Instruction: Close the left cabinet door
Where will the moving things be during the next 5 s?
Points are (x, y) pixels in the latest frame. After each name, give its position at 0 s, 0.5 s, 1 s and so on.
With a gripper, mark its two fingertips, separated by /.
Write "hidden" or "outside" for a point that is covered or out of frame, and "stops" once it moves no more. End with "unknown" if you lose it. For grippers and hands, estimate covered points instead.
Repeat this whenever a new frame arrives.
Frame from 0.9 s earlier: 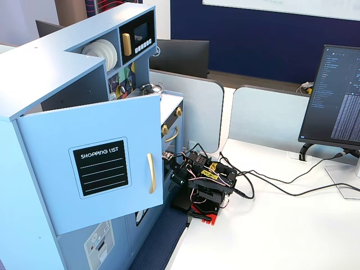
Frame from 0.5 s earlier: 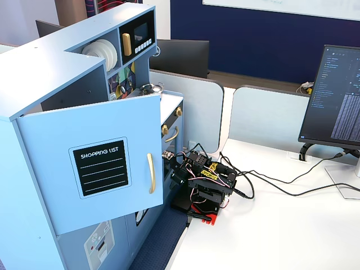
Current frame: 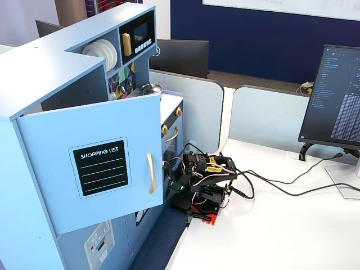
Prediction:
light blue cabinet door with shopping list: (98, 162) (98, 162) (98, 162) (98, 162) (97, 161) (91, 155) (79, 148) (73, 146) stops
black robot gripper: (165, 196)/(168, 200) (169, 215)/(177, 219) (181, 224)/(188, 227) (169, 231)/(179, 234) (154, 227)/(163, 231) (132, 206)/(138, 212) (110, 178)/(113, 185) (115, 169)/(116, 175) (145, 176)/(147, 180) (161, 182)/(162, 185) (168, 186)/(169, 189)

